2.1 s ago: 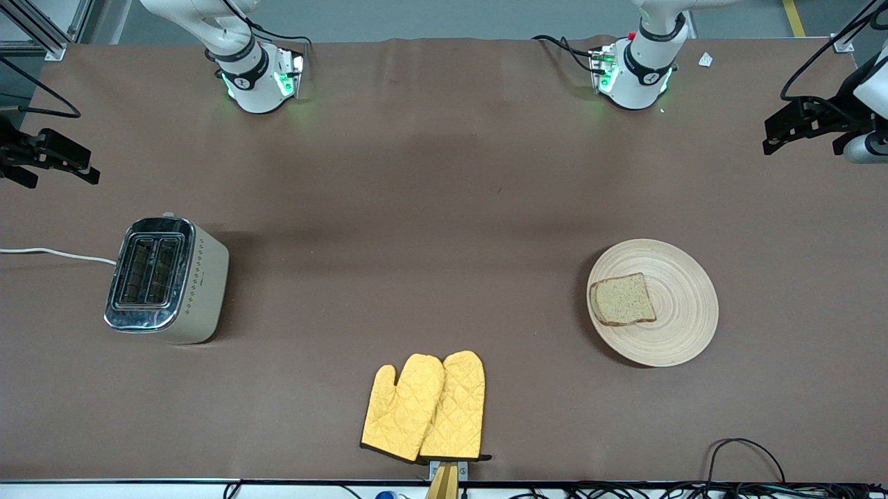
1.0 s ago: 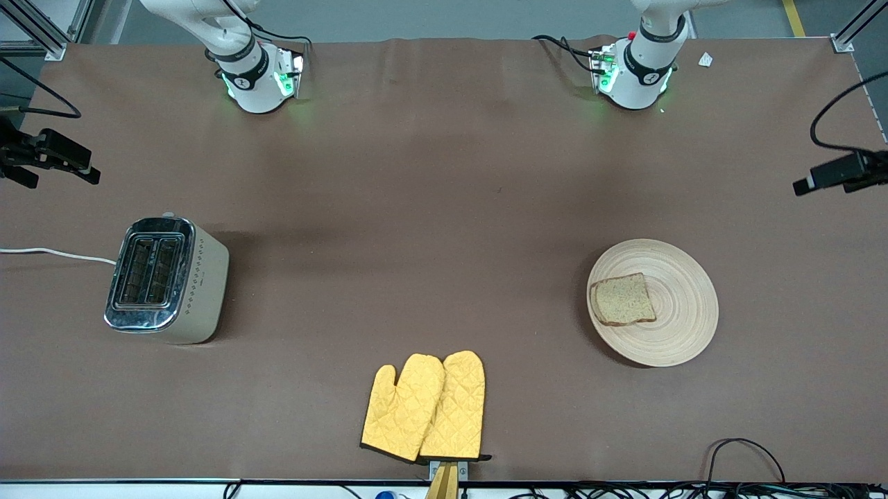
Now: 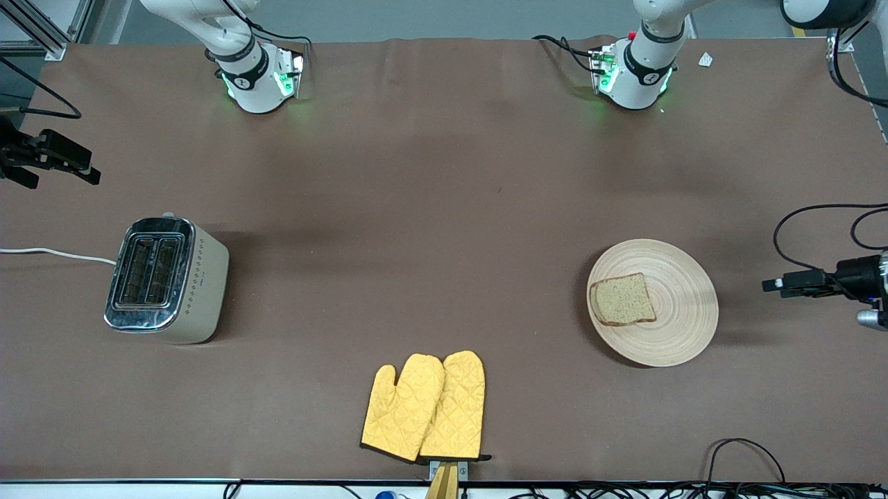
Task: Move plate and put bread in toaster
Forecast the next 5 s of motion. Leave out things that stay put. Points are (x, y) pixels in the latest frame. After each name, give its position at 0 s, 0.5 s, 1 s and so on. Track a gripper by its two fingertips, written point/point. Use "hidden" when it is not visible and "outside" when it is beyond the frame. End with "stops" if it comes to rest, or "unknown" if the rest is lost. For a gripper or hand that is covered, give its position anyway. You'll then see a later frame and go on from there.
round wooden plate: (652, 302) (652, 302) (651, 302) (649, 303) (646, 303) (643, 301) (618, 292) (554, 275) (475, 280) (437, 283) (426, 288)
slice of bread: (623, 299) (623, 299) (622, 299) (619, 299) (616, 299) (612, 298) (586, 286) (523, 264) (446, 271) (409, 277) (398, 283)
robot's left gripper: (765, 287)/(782, 293) (727, 295)/(735, 300) (710, 301)/(715, 305) (704, 304)/(707, 307) (702, 304)/(704, 306) (703, 305)/(704, 305) (689, 306)/(690, 308) (613, 295)/(613, 297) (529, 302)/(531, 303) (486, 293)/(487, 295) (474, 296)/(477, 298)
robot's right gripper: (39, 182)/(96, 179) (39, 183)/(97, 179) (39, 183)/(97, 179) (39, 183)/(97, 179) (39, 183)/(97, 179) (40, 183)/(97, 180) (40, 183)/(97, 180) (38, 184)/(94, 182) (110, 221)/(156, 221) (221, 253)/(262, 261) (277, 268)/(314, 278)

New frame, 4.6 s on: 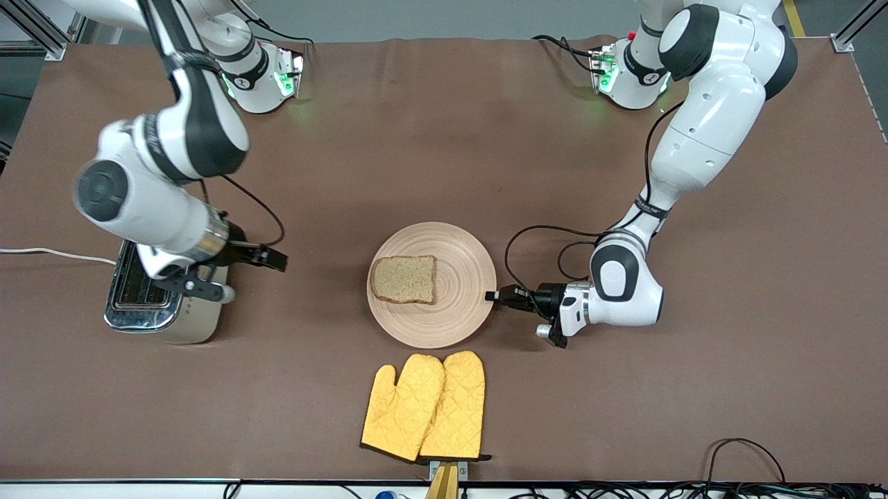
robot's left gripper: (485, 295)/(486, 296) (473, 297)/(480, 301) (488, 310)/(507, 317) (524, 311)/(557, 319) (611, 279)/(657, 290) (715, 232)/(772, 238) (762, 201)/(828, 203) (786, 175)/(856, 175) (779, 144)/(846, 148) (768, 133)/(834, 136) (770, 132)/(836, 136)
robot's right gripper: (243, 257)/(283, 267) (289, 270)/(326, 279) (327, 275)/(363, 280) (348, 280)/(375, 283) (353, 282)/(375, 284) (355, 282)/(374, 284) (361, 284)/(378, 285) (364, 284)/(377, 286) (370, 285)/(371, 285) (348, 283)/(349, 283) (264, 275)/(265, 275)

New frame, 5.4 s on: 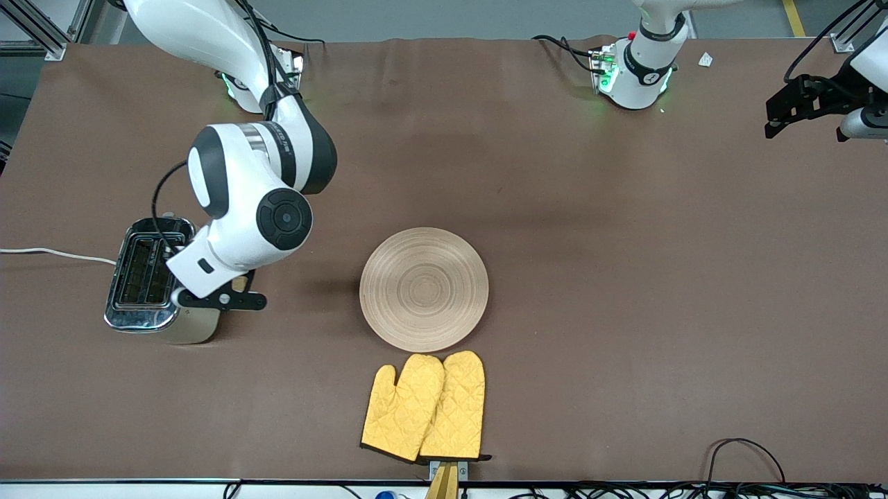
slice of bread: hidden (137, 271) (124, 261) (125, 263) (119, 255) (114, 262) (124, 269) (142, 272) (159, 273) stops
robot's right gripper: (189, 260)/(190, 260) (128, 255)/(130, 256) (112, 256)/(113, 256) (115, 256)/(117, 256) (107, 249)/(109, 249) (104, 257)/(106, 257) (112, 265)/(114, 266) (144, 269)/(146, 269) (136, 270)/(168, 276) (113, 239)/(171, 255) (73, 210)/(132, 225)

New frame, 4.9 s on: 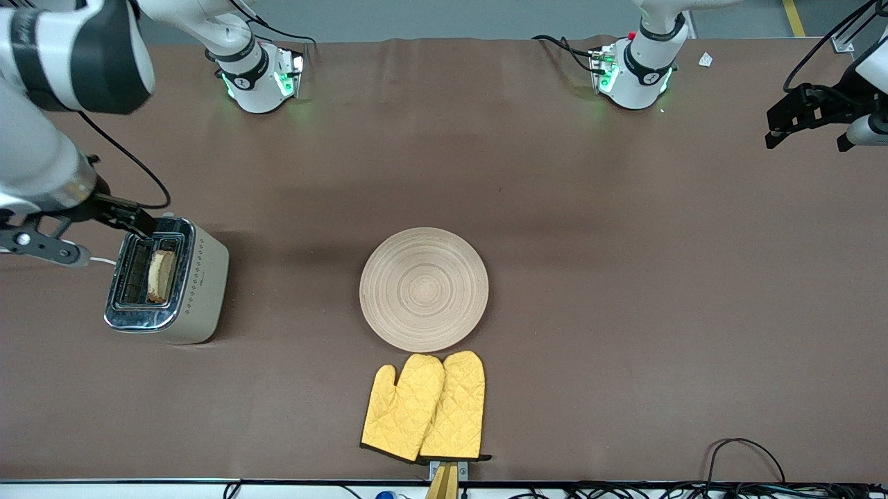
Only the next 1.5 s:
robot's right gripper: (83, 214)/(141, 232) (31, 201)/(92, 205) (34, 179)/(92, 179) (34, 178)/(92, 178)

